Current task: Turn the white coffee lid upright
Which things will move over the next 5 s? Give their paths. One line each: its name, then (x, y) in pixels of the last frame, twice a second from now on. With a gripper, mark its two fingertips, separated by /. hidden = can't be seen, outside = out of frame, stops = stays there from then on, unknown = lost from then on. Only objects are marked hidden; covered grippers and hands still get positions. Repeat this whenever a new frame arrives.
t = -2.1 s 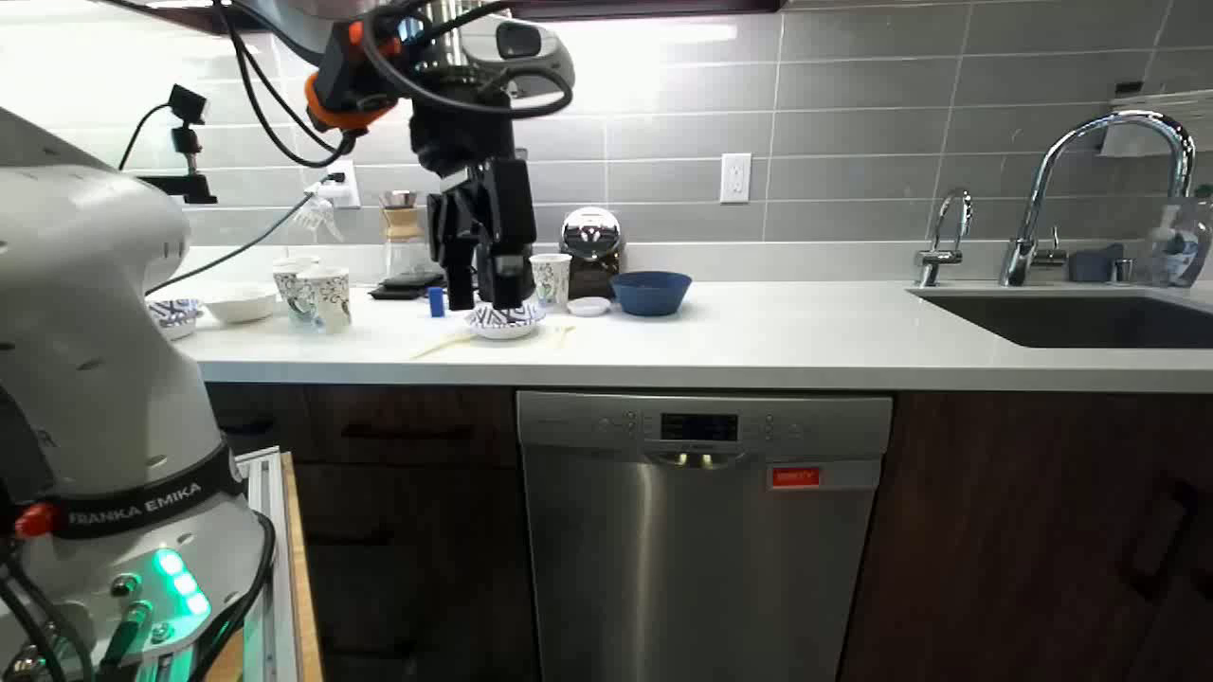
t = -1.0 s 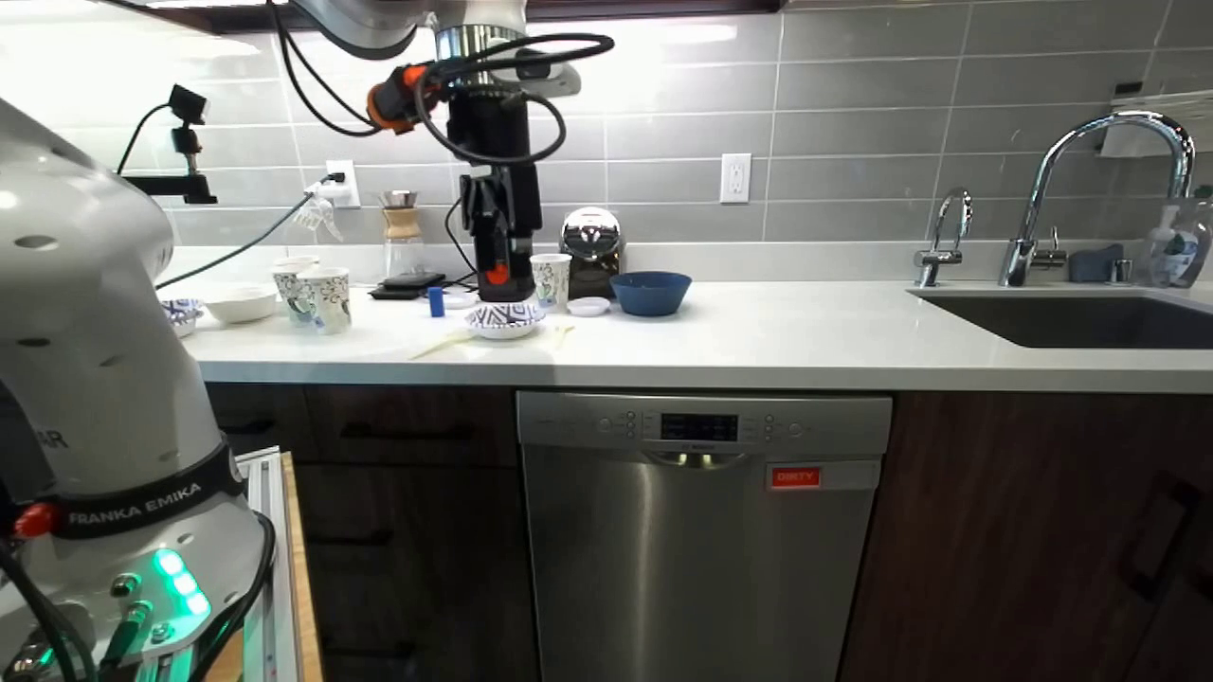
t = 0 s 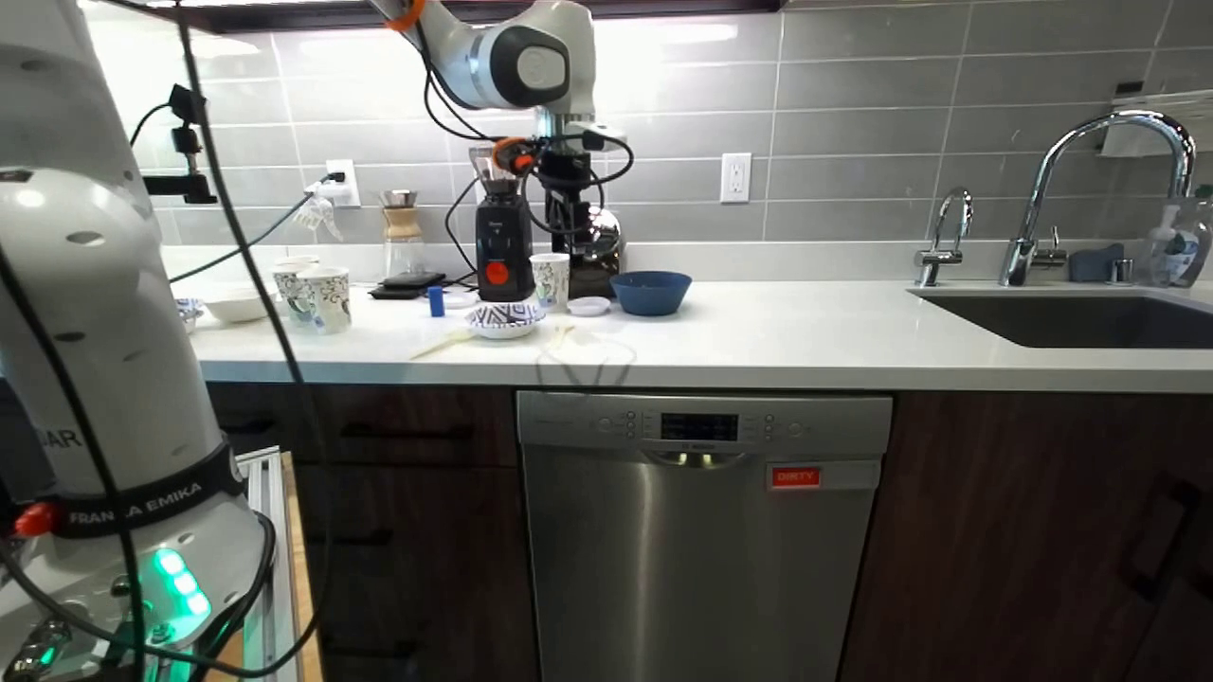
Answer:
white coffee lid: (589, 305) (589, 305) (589, 305) (589, 305) (589, 305) (589, 305) (588, 306) (586, 307) (596, 309) (612, 321) (620, 333)
gripper: (577, 268)/(561, 254) (583, 281)/(568, 266) (584, 278)/(571, 262) (583, 292)/(573, 272) (588, 307)/(580, 287) (591, 314)/(587, 299) (592, 313)/(591, 310) (588, 311)/(587, 310) (589, 313)/(589, 313) (616, 325)/(616, 325) (617, 338)/(620, 329)

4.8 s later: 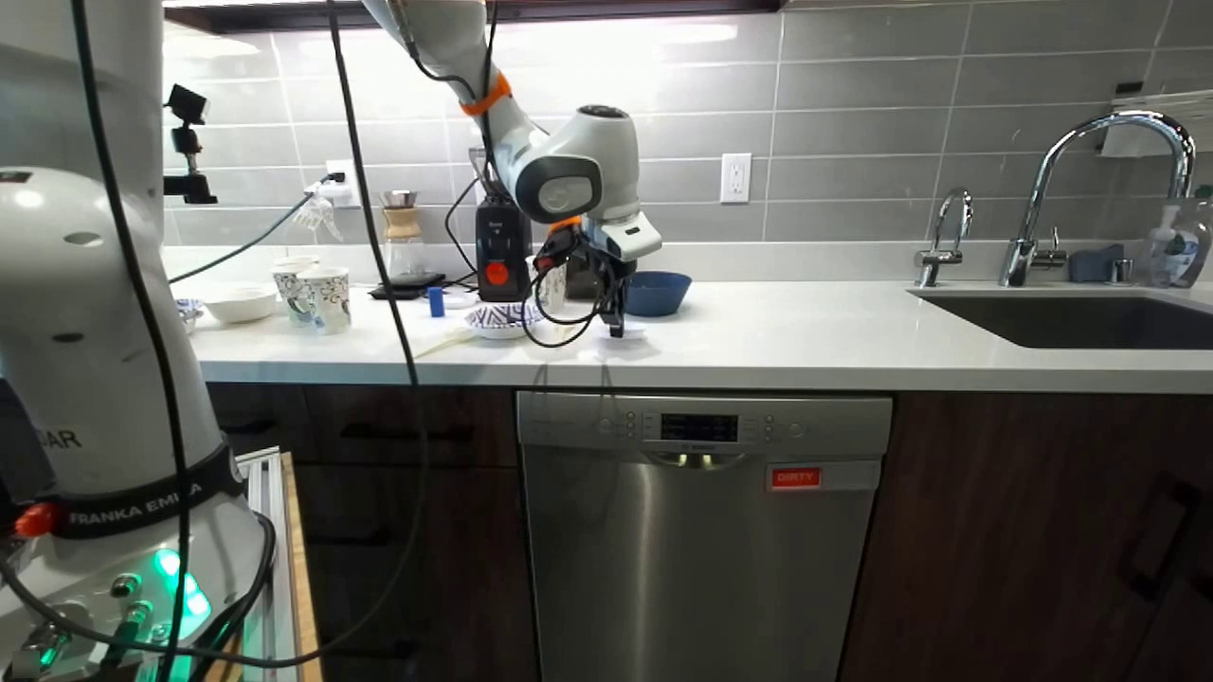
gripper: (618, 336)/(619, 333) (614, 326)/(619, 308) (615, 307)/(619, 287) (620, 307)/(625, 287) (611, 316)/(617, 294) (618, 332)/(624, 309) (624, 330)/(629, 305) stops

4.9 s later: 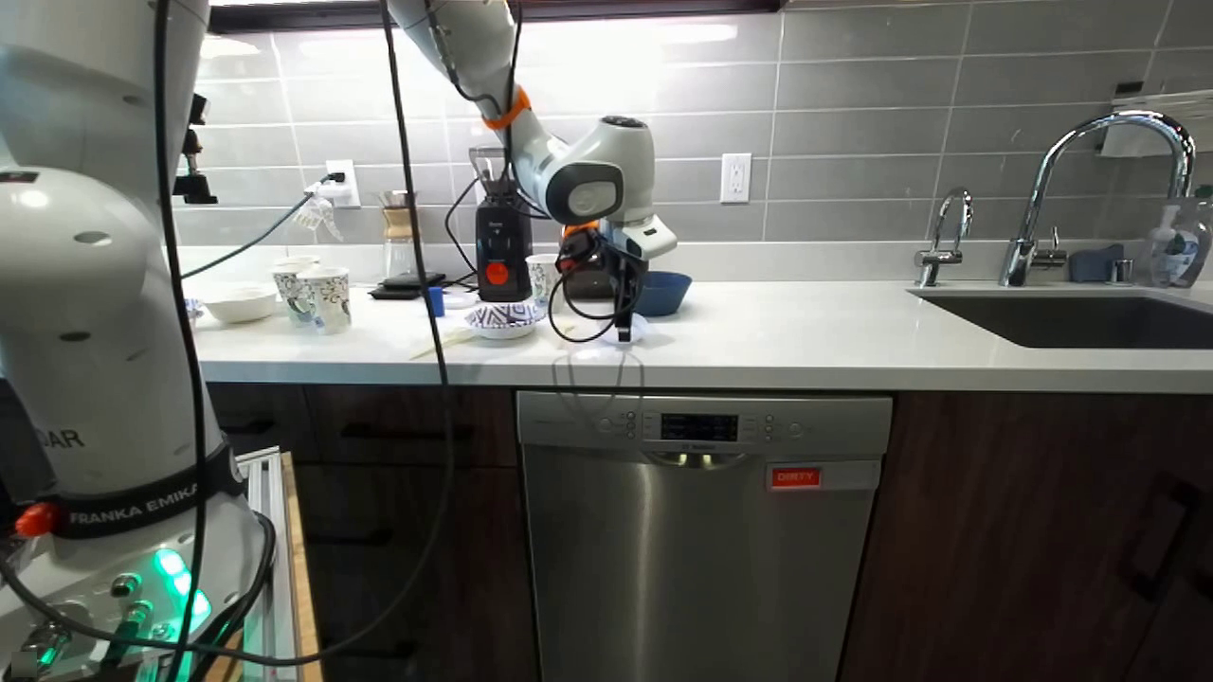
white coffee lid: (622, 330) (619, 332) (618, 333) (618, 333) (618, 333) (618, 333) (618, 328) (621, 324) (623, 314) (610, 291) (598, 290)
gripper: (626, 340)/(630, 313) (629, 331)/(632, 304) (625, 324)/(628, 298) (622, 332)/(625, 306) (623, 336)/(625, 311) (618, 342)/(621, 316) (617, 346)/(620, 321) (620, 345)/(622, 330) (626, 329)/(626, 326) (620, 305)/(620, 303) (597, 297)/(596, 294)

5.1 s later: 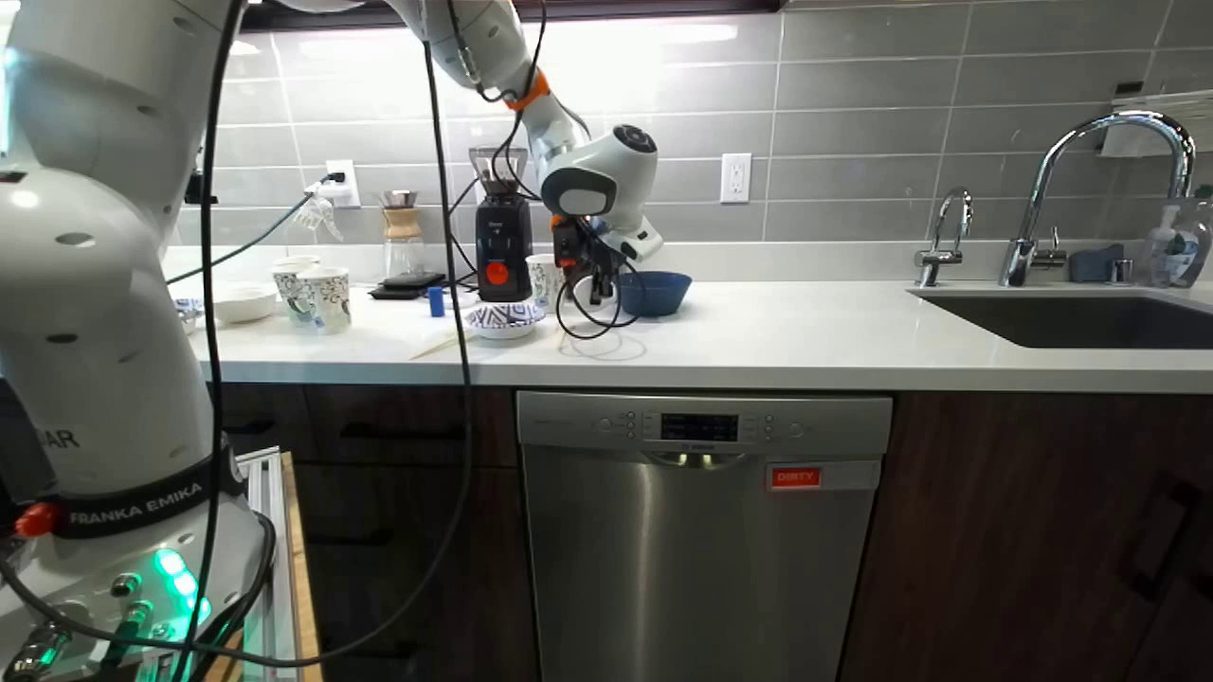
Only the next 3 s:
gripper: (595, 304)/(595, 302) (599, 321)/(597, 306) (612, 329)/(607, 298) (615, 318)/(604, 297) (602, 278)/(581, 275) (574, 211)/(549, 212) (550, 167)/(522, 168)

